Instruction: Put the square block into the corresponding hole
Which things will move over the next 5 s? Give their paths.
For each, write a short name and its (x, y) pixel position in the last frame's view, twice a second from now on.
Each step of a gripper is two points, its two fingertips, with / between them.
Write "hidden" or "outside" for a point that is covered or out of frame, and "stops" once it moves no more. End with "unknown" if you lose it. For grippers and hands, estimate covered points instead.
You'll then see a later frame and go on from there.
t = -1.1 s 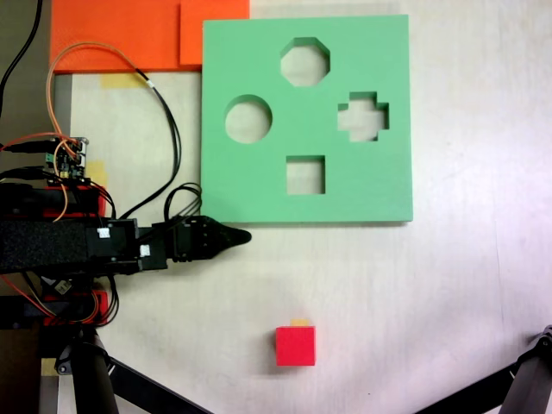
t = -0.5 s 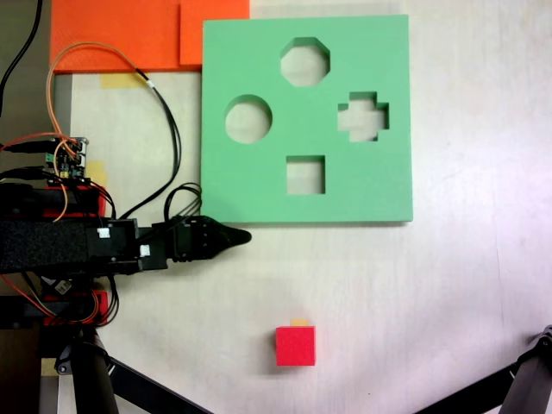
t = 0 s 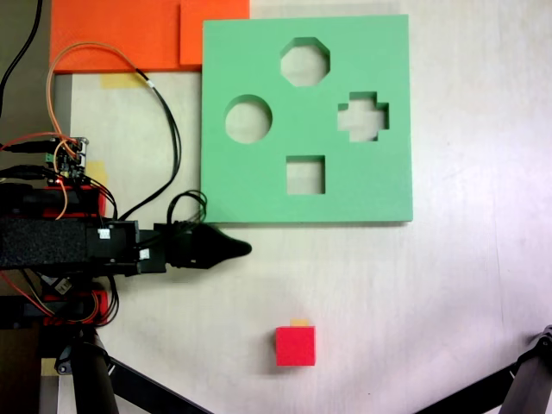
red square block: (296, 346) (296, 346) (296, 346) (296, 346) hidden hidden hidden (307, 176) (305, 175) (305, 170) (304, 167)
black robot gripper: (248, 248)/(251, 249) (245, 278)/(254, 308) (276, 306)/(280, 368) (294, 320)/(294, 388) (295, 327)/(294, 385) (296, 307)/(293, 346) (298, 246)/(294, 285) (301, 184)/(296, 223) (302, 153)/(296, 193) (301, 147)/(296, 189) (300, 144)/(294, 185)

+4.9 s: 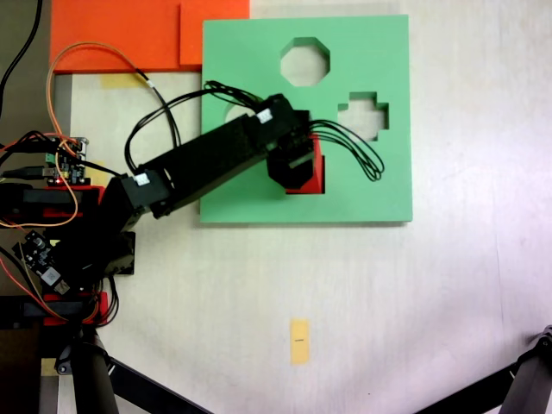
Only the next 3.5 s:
black robot gripper: (299, 143)/(294, 184) (301, 147)/(296, 197) (305, 145)/(302, 211) (302, 142)/(313, 219) (303, 184)/(325, 241) (272, 235)/(298, 261) (249, 237)/(252, 239) (249, 242)/(252, 243)

